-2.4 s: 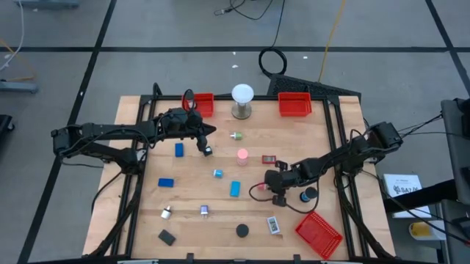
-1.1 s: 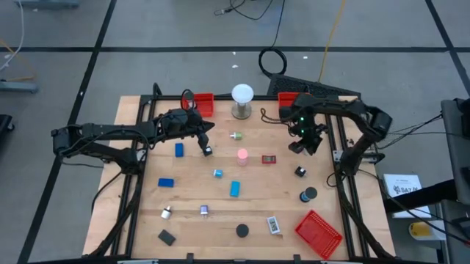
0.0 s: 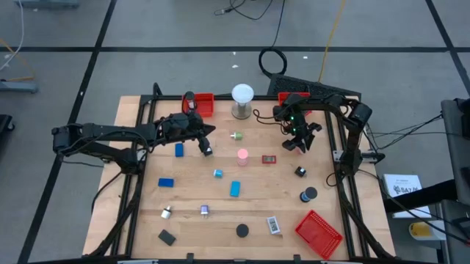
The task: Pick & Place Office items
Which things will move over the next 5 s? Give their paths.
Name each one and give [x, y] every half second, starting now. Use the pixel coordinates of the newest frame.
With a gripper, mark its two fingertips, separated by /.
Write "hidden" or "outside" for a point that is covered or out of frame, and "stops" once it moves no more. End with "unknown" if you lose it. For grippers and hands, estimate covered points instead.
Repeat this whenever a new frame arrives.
small pink and white charger: [300, 150] hidden hidden hidden hidden hidden hidden [301, 100] stops
robot's right gripper: [307, 153]/[310, 150] [309, 150]/[315, 144] [303, 143]/[311, 139] [301, 150]/[310, 144] [300, 153]/[307, 148] [298, 153]/[303, 150] [294, 114]/[300, 113] [300, 103]/[305, 103] [300, 100]/[305, 100] stops

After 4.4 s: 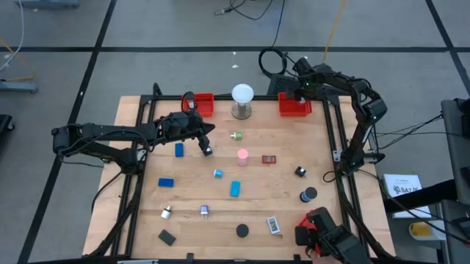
robot's left gripper: [215, 126]/[215, 127] [215, 126]/[215, 127] [215, 126]/[215, 127] [215, 126]/[215, 127] [215, 126]/[215, 127] [215, 125]/[215, 126] [216, 123]/[216, 124] [212, 126]/[212, 126] [205, 138]/[206, 139] [196, 151]/[197, 151] [199, 156]/[200, 157]
robot's right gripper: [299, 101]/[304, 101] [299, 100]/[304, 100] [299, 101]/[304, 101] [298, 101]/[305, 101] [298, 100]/[306, 100] [297, 84]/[302, 83] [277, 90]/[278, 90] [277, 106]/[277, 106] [278, 112]/[278, 112] [274, 121]/[274, 121] [269, 137]/[269, 137]

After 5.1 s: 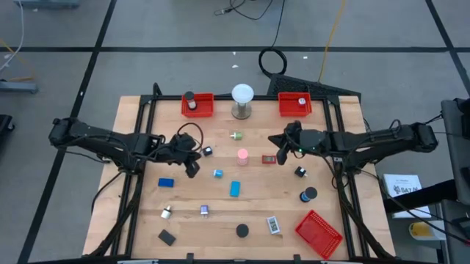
blue rectangular eraser: hidden hidden hidden [179, 150] [179, 150] [179, 150] [180, 150] [181, 151] [181, 152] [187, 151] [195, 149]
robot's left gripper: [202, 156]/[203, 157] [207, 157]/[208, 158] [184, 152]/[193, 153] [168, 150]/[181, 150] [173, 150]/[183, 149] [176, 149]/[181, 149] [178, 151]/[180, 151] [174, 149]/[184, 150] [178, 154]/[186, 154] [179, 150]/[185, 153] [212, 152]/[214, 159]
robot's right gripper: [268, 138]/[268, 138] [268, 136]/[268, 136] [274, 132]/[274, 132] [274, 129]/[274, 129] [273, 123]/[273, 123] stops

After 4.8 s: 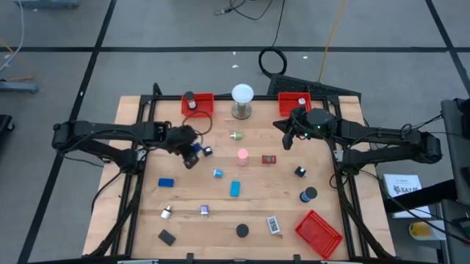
blue rectangular eraser: [195, 149] hidden hidden hidden [254, 191] [254, 191] [254, 191] hidden hidden hidden hidden
robot's left gripper: [196, 148]/[199, 154] [235, 161]/[236, 169] [254, 182]/[252, 190] [259, 182]/[256, 192] [240, 170]/[240, 174] [217, 157]/[218, 158] [208, 158]/[208, 159] [207, 157]/[207, 157] [207, 155]/[207, 156] [207, 153]/[207, 154] [207, 146]/[207, 147]
robot's right gripper: [273, 123]/[273, 123] [273, 123]/[273, 123] [273, 124]/[273, 124] [272, 126]/[272, 126] [272, 127]/[272, 127] [272, 140]/[272, 140] [262, 162]/[262, 162] [253, 189]/[260, 183] [252, 194]/[259, 186] [255, 192]/[260, 187] [269, 184]/[273, 180]

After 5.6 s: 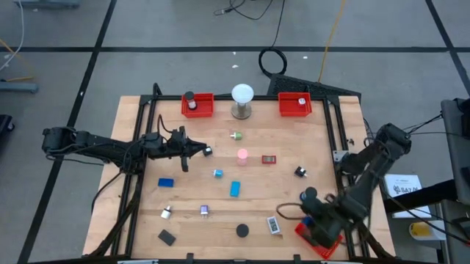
robot's right gripper: [311, 225]/[316, 219] [315, 227]/[319, 221] [314, 226]/[320, 221] [311, 229]/[318, 223] [312, 230]/[314, 227] [288, 192]/[288, 191] [280, 158]/[281, 156] [258, 140]/[259, 138] [260, 131]/[261, 130] stops

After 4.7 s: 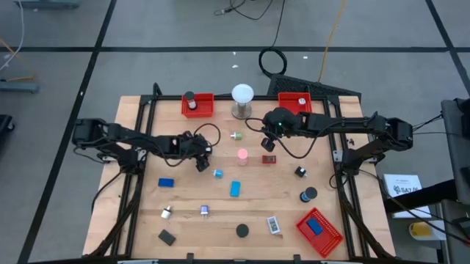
robot's left gripper: [203, 146]/[209, 156] [205, 149]/[208, 154] [196, 143]/[199, 149] [196, 147]/[199, 153] [194, 147]/[197, 153] [191, 149]/[194, 155] [187, 150]/[190, 156] [190, 152]/[192, 157] [189, 149]/[193, 158] [197, 140]/[200, 150] [200, 146]/[203, 156]

